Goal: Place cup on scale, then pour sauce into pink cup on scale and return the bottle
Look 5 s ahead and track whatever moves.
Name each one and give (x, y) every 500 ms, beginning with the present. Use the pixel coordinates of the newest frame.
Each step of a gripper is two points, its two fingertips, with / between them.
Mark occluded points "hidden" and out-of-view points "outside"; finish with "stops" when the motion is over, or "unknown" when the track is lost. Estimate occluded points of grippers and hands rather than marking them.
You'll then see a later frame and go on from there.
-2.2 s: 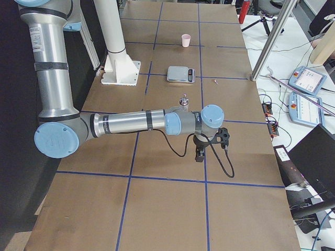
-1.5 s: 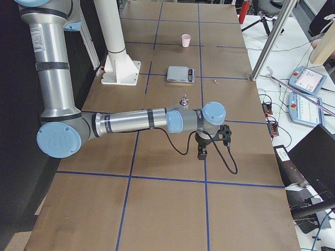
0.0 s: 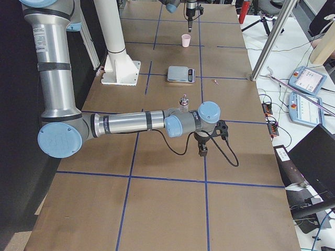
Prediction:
pink cup: (186, 40) (186, 40) (186, 40) (187, 40) (187, 40) (188, 48) (184, 58) (180, 67) stops
robot's left gripper: (189, 28)/(190, 33) (189, 33)/(189, 37) (188, 34)/(188, 38) (187, 36)/(187, 39) (188, 37)/(188, 37) (188, 47)/(188, 47) (183, 61)/(183, 61) (179, 63)/(180, 64) (180, 54)/(182, 57) (198, 29)/(200, 30) (206, 8)/(205, 10)
robot's right gripper: (197, 137)/(200, 153) (197, 137)/(200, 153) (197, 137)/(201, 153) (197, 136)/(201, 152) (198, 133)/(201, 149) (198, 118)/(200, 134) (193, 109)/(195, 125) (186, 104)/(186, 119) (175, 100)/(175, 115) (170, 97)/(171, 111) (175, 97)/(176, 109)

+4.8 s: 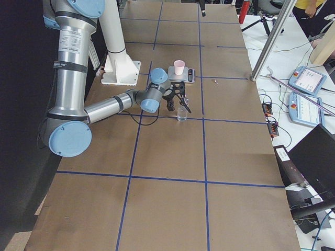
robot's left gripper: (204, 16)/(204, 17) (206, 5)/(205, 8) (207, 4)/(205, 7) (207, 4)/(205, 7) stops
robot's right gripper: (173, 96)/(173, 109) (178, 98)/(178, 110) (176, 103)/(176, 114) (177, 107)/(177, 118) (177, 106)/(177, 118) (178, 106)/(178, 117) (179, 105)/(179, 115) (181, 107)/(181, 117) (184, 108)/(185, 118) (186, 107)/(186, 118) (188, 107)/(188, 115)

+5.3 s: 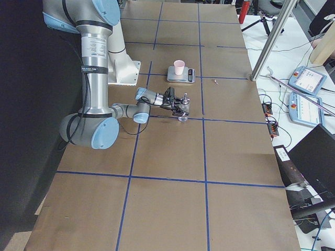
clear glass sauce bottle with metal spout: (184, 109) (185, 100) (187, 92) (188, 87) (188, 85) (188, 83) (189, 82) (189, 80) stops
robot's right gripper: (189, 107)/(189, 114) (190, 99)/(191, 105) (190, 91)/(193, 97) (192, 85)/(194, 91) (192, 84)/(194, 90) (192, 81)/(194, 88) (192, 80)/(195, 86) (192, 83)/(195, 86) (191, 81)/(194, 81) (191, 82)/(194, 79) (191, 81)/(194, 76)

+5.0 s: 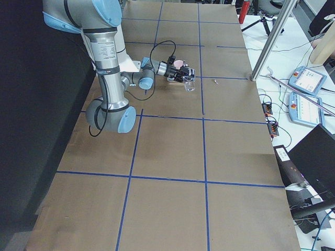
clear glass sauce bottle with metal spout: (188, 79) (187, 75) (187, 72) (187, 71) (187, 71) (187, 71) (187, 71) (187, 71) (186, 72) (184, 74) (183, 78)
robot's right gripper: (191, 80)/(194, 76) (190, 76)/(193, 71) (190, 74)/(193, 68) (190, 74)/(193, 67) (190, 74)/(193, 66) (190, 74)/(193, 66) (190, 74)/(193, 66) (190, 74)/(193, 66) (188, 74)/(191, 67) (187, 74)/(190, 70) (185, 72)/(188, 72)

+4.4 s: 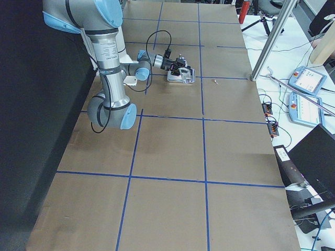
clear glass sauce bottle with metal spout: (185, 72) (183, 77) (182, 81) (181, 86) (180, 91) (180, 96) (180, 101) (179, 102) stops
robot's right gripper: (187, 75)/(190, 69) (186, 72)/(189, 70) (184, 75)/(187, 79) (185, 84)/(186, 91) (184, 96)/(185, 103) (184, 102)/(185, 109) (184, 100)/(185, 107) (184, 101)/(184, 108) (183, 102)/(184, 109) (181, 100)/(182, 110) (181, 100)/(182, 110)

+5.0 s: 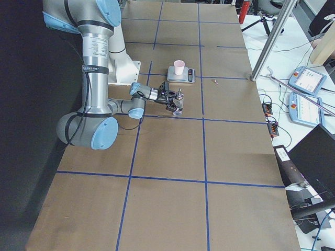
robot's left gripper: outside outside outside outside outside outside outside/(203, 0) outside/(203, 2) (203, 2)/(202, 5) (200, 3)/(198, 7) outside
robot's right gripper: (181, 100)/(182, 110) (177, 100)/(178, 110) (171, 100)/(172, 110) (165, 103)/(167, 114) (162, 110)/(164, 121) (168, 117)/(169, 128) (178, 121)/(179, 133) (191, 132)/(192, 146) (196, 146)/(199, 161) (192, 153)/(195, 170) (187, 150)/(190, 168)

